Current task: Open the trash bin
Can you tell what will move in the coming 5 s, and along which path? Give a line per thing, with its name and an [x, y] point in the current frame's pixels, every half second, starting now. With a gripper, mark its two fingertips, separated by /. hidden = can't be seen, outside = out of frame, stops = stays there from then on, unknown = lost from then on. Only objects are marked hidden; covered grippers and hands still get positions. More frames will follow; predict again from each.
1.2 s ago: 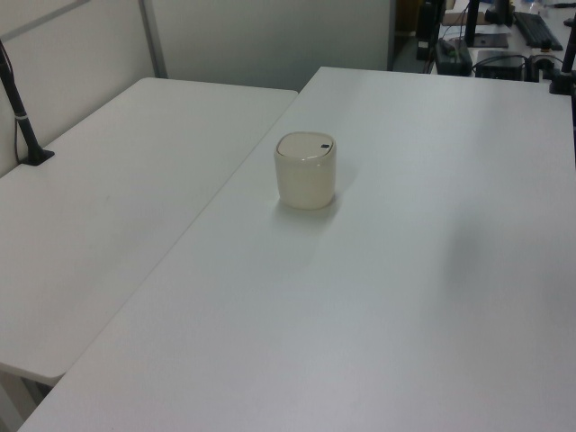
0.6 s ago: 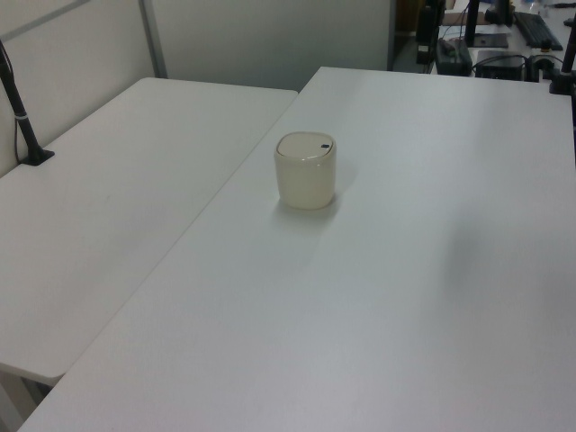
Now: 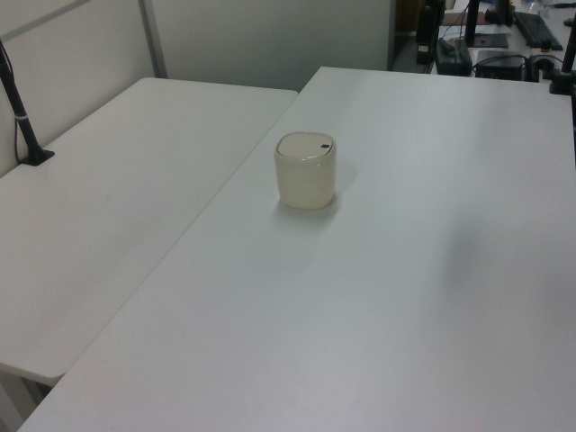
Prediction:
gripper: [430, 48]/[422, 64] [430, 48]/[422, 64] [430, 49]/[422, 65] [419, 61]/[410, 78] [368, 77]/[348, 85] [331, 107]/[331, 107] [318, 136]/[317, 136] [316, 143]/[315, 143] [314, 146]/[314, 147] [315, 119]/[315, 119] [340, 76]/[336, 76]

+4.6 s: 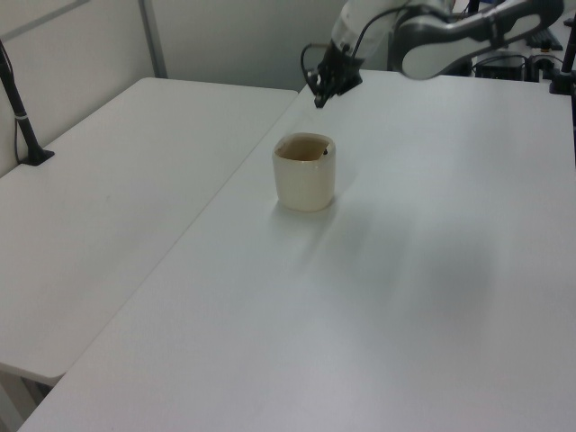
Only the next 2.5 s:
gripper: [319, 104]/[318, 104] [347, 75]/[342, 75] [389, 70]/[384, 71] [436, 52]/[427, 56] [441, 46]/[429, 60] [434, 50]/[421, 65]

